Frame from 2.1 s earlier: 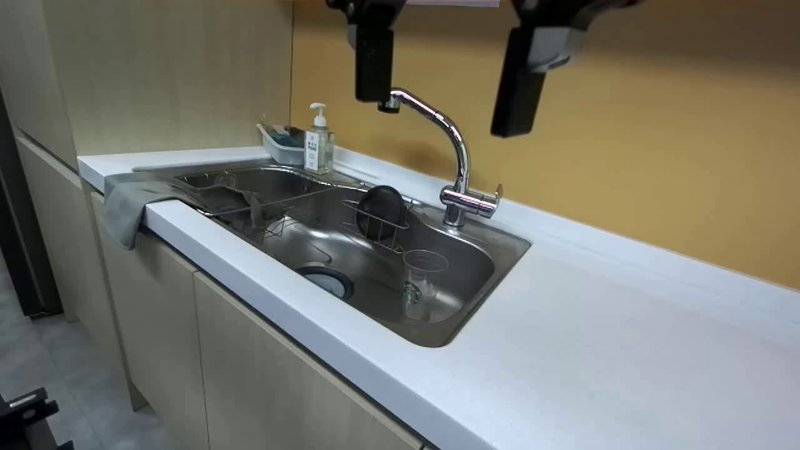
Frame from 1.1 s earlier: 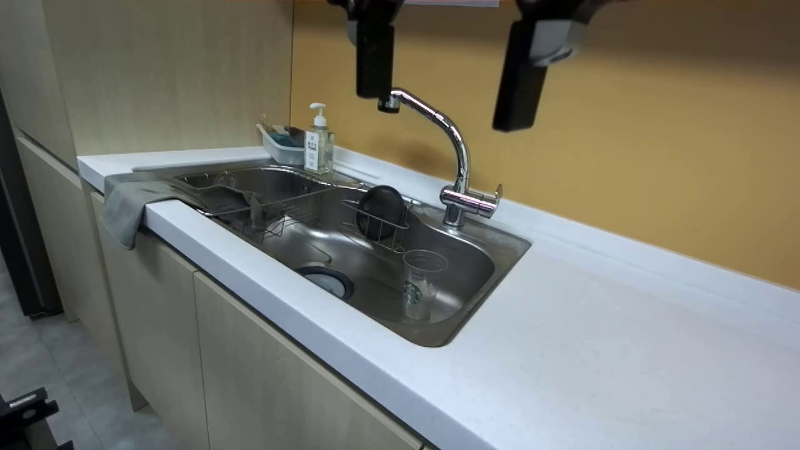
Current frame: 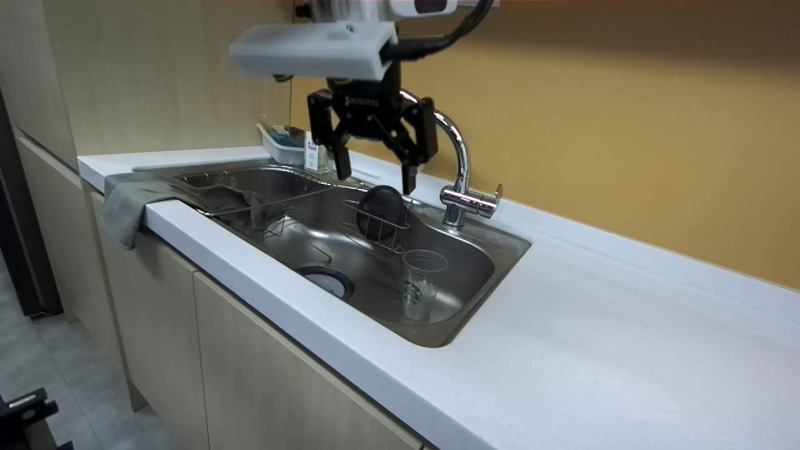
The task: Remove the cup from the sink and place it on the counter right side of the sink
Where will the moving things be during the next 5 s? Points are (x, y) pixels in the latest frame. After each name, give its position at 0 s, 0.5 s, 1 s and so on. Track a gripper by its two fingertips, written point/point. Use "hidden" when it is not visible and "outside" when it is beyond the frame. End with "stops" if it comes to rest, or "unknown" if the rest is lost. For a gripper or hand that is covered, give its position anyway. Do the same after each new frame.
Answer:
gripper: (408, 190)/(348, 177) (396, 202)/(340, 189) (389, 225)/(336, 215) (383, 244)/(337, 235) (382, 241)/(342, 234) (395, 237)/(357, 232) (416, 240)/(377, 234) (421, 256)/(382, 251) (418, 267)/(380, 261) (412, 273)/(391, 269) (406, 263)/(404, 262)

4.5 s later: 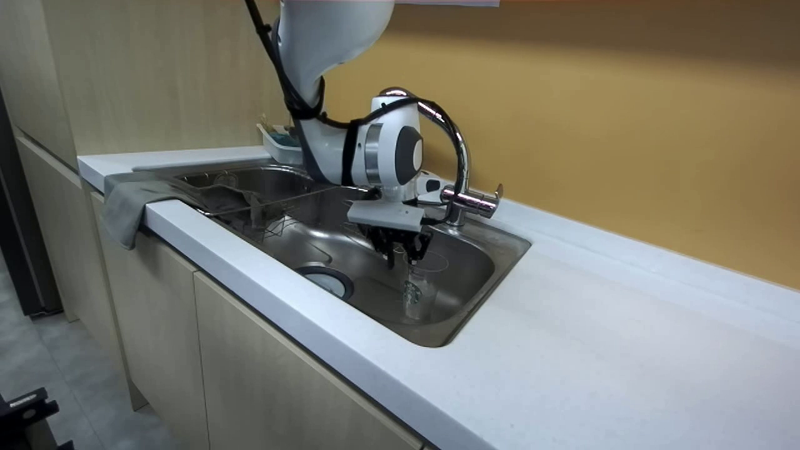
clear plastic Starbucks cup: (421, 285) (424, 270) (429, 253) (447, 228) (465, 203) (490, 183) (525, 175) (541, 200) (548, 236) (555, 267) (551, 288)
gripper: (411, 273)/(392, 269) (407, 262)/(405, 261) (418, 231)/(416, 231) (446, 178)/(444, 178) (449, 171)/(446, 171) (477, 146)/(475, 147) (520, 130)/(517, 131) (504, 165)/(501, 165) (515, 204)/(511, 204) (525, 230)/(521, 230) (520, 248)/(516, 248)

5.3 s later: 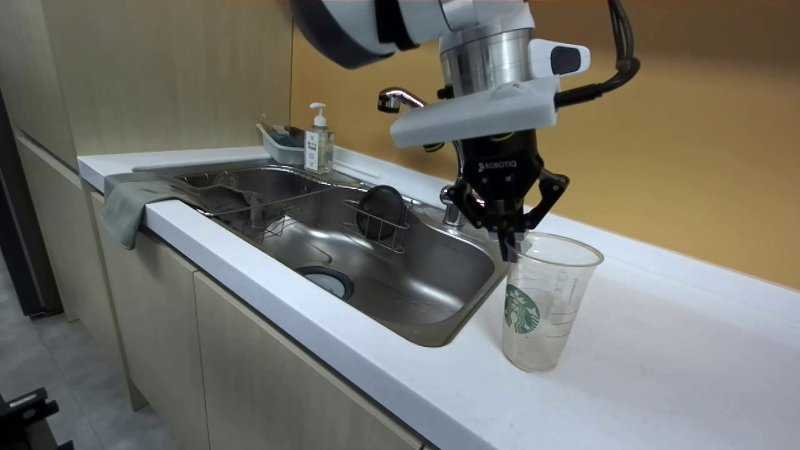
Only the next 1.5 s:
gripper: (514, 259)/(510, 259) (510, 259)/(507, 258) (518, 261)/(500, 259) (568, 219)/(512, 221)

